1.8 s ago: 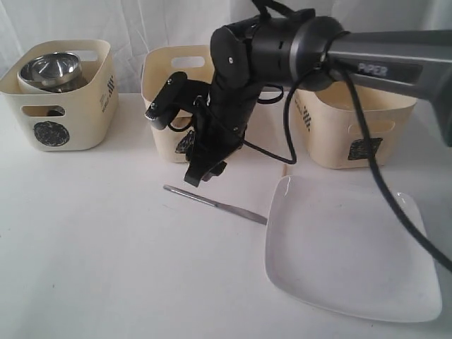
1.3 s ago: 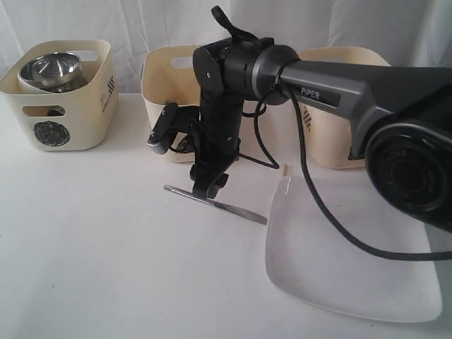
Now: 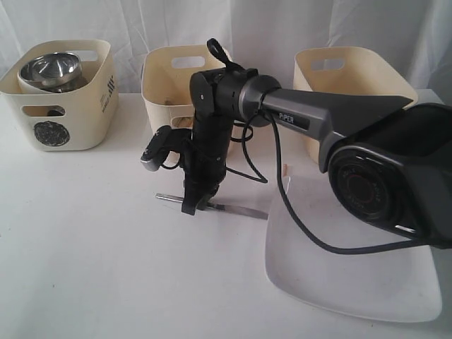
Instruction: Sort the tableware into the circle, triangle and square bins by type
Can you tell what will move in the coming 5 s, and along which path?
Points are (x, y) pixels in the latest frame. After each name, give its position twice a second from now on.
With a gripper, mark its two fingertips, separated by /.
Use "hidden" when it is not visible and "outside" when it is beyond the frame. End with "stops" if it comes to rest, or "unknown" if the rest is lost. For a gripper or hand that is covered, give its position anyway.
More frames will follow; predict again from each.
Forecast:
metal table knife: (213, 206) (199, 180) (199, 144) (208, 100) (216, 57) (223, 86) hidden hidden hidden hidden hidden
robot's right gripper: (198, 208)/(200, 204) (177, 191)/(180, 186) (248, 81)/(254, 79) (243, 17)/(249, 19) (218, 22)/(224, 23) (209, 33)/(226, 36) (205, 40)/(223, 40) (234, 103)/(261, 101) (257, 148)/(294, 152) (258, 135)/(291, 142) (275, 157)/(309, 161)

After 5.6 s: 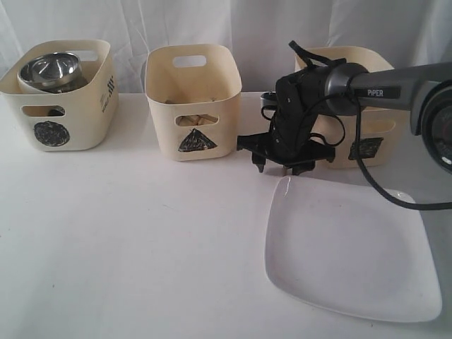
wooden chopstick: (280, 214) (280, 215) (273, 211) (238, 170) (237, 71) (249, 51) (247, 55) (246, 56) (252, 36) (245, 45) (228, 75)
white square plate: (350, 248) (357, 249) (364, 249) stops
robot's right gripper: (261, 169)/(292, 173) (275, 173)/(281, 173) (260, 155)/(264, 155) (212, 100)/(216, 99) outside outside outside outside/(277, 1) outside outside (248, 12)/(260, 18)

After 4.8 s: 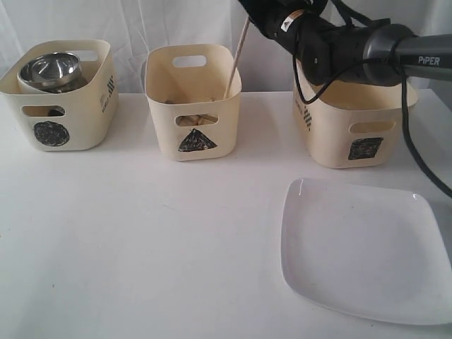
wooden chopstick: (235, 65) (218, 90) (201, 114) stops
white square plate: (366, 250) (366, 250) (366, 250) (366, 250) (366, 250) (372, 244) (347, 238) (329, 190) (332, 129) (364, 79) (347, 48)
robot's right gripper: (251, 1)/(258, 5) (250, 28)/(263, 32) (265, 207)/(293, 181) (279, 295)/(296, 250) (280, 307)/(298, 266) (301, 294)/(315, 261) (294, 285)/(301, 274) (276, 201)/(280, 198) (310, 122)/(315, 119) (341, 61)/(346, 57) (325, 7)/(330, 5)

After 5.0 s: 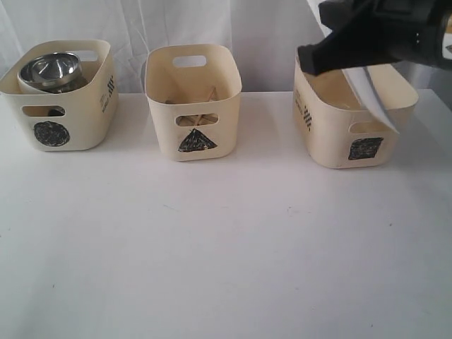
white square plate: (347, 48) (340, 25) (329, 52) (323, 73) (323, 83) (326, 89) stops
cream bin with square label: (353, 107) (353, 107) (351, 104) (346, 101) stops
robot's right gripper: (325, 7)/(330, 5) outside (308, 15)/(311, 14) (296, 39)/(298, 37) (289, 27)/(311, 16) (340, 19)/(349, 14) outside outside outside outside outside

